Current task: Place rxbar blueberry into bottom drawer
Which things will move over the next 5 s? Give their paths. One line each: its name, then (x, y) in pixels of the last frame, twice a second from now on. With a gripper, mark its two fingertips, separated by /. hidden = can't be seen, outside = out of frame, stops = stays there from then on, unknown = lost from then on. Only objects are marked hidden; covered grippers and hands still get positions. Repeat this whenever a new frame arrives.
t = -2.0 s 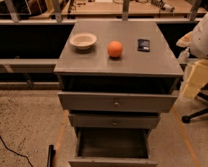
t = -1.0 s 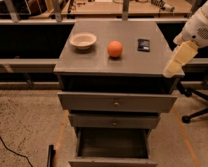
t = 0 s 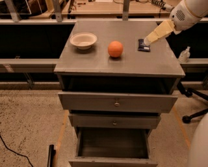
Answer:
robot gripper with yellowish fingers: (145, 43)/(176, 34) (140, 38)/(174, 34) (138, 31)/(178, 33) (136, 29)/(179, 35) (134, 32)/(174, 40) (132, 38)/(170, 42) (129, 43)/(165, 46) (131, 47)/(163, 49) (136, 48)/(155, 48) (138, 47)/(151, 48) (138, 46)/(150, 48)

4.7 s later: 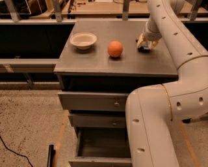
dark blue rxbar snack bar: (143, 46) (143, 44) (143, 40) (145, 36) (149, 40) (151, 42) (151, 47) (148, 56) (146, 71) (144, 89) (142, 103)
robot gripper with yellowish fingers: (138, 47)/(150, 49) (138, 46)/(150, 47) (141, 40)/(153, 43) (143, 36)/(155, 39) (147, 38)/(159, 43) (150, 39)/(163, 48) (149, 44)/(163, 54) (146, 52)/(160, 63) (144, 65)/(156, 78) (142, 83)/(151, 97) (140, 96)/(148, 111)

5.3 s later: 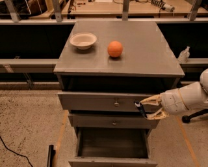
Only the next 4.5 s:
dark blue rxbar snack bar: (141, 110) (137, 121) (133, 131) (130, 136) (127, 140) (125, 144) (125, 147) (122, 146) (118, 147) (115, 149)
robot gripper with yellowish fingers: (139, 103)/(147, 117) (136, 113)/(140, 127) (132, 125)/(135, 137) (130, 130)/(132, 142) (127, 134)/(129, 146) (125, 138)/(126, 150) (125, 141)/(124, 153) (123, 140)/(123, 150) (124, 140)/(123, 148) (124, 141)/(124, 146)

